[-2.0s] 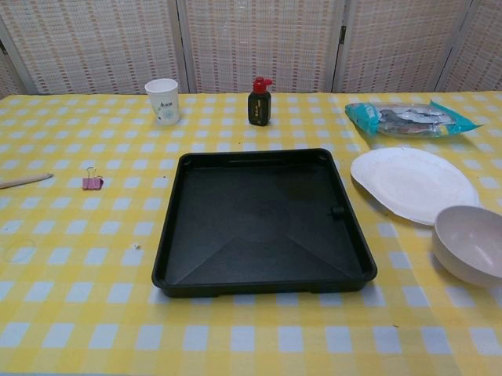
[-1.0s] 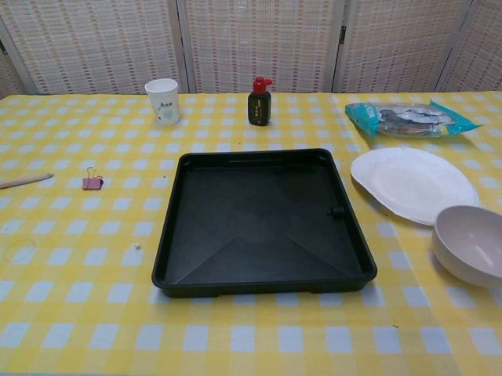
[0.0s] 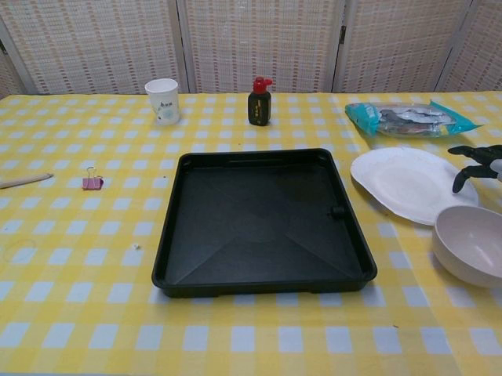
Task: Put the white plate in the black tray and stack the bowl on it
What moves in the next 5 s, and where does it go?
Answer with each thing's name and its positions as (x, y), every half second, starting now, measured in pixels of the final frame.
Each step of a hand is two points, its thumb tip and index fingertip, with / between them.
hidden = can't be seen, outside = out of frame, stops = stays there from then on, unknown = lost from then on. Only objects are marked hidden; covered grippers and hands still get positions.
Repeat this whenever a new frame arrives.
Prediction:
white paper plate: (414, 186) (414, 185) (413, 179) (413, 156) (390, 127) (321, 116) (265, 153) (255, 170) (259, 199) (264, 218) (265, 221)
black and silver robot hand: (500, 219)/(456, 192) (488, 216)/(445, 193) (457, 204)/(447, 194) (451, 160)/(445, 152) (431, 110)/(426, 100) (360, 93)/(355, 81) (296, 137)/(286, 125) (290, 170)/(269, 161) (304, 215)/(255, 159) (317, 233)/(259, 164) (384, 185)/(337, 92)

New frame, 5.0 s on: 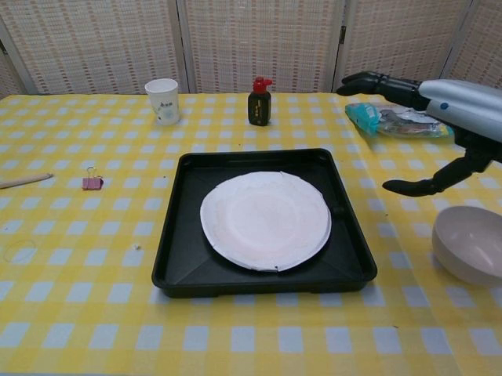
beige bowl: (477, 245) (477, 245) (477, 245) (464, 230) (453, 215) (395, 170) (302, 174) (269, 188) (266, 195) stops
black and silver robot hand: (384, 185)/(337, 92) (473, 217)/(468, 164) (500, 235)/(500, 205) (498, 259)/(496, 249) (487, 250)/(485, 242) (427, 205)/(425, 196) (332, 199)/(327, 191) (296, 211)/(292, 203) (296, 210)/(282, 205) (311, 201)/(263, 157) (453, 153)/(410, 75)

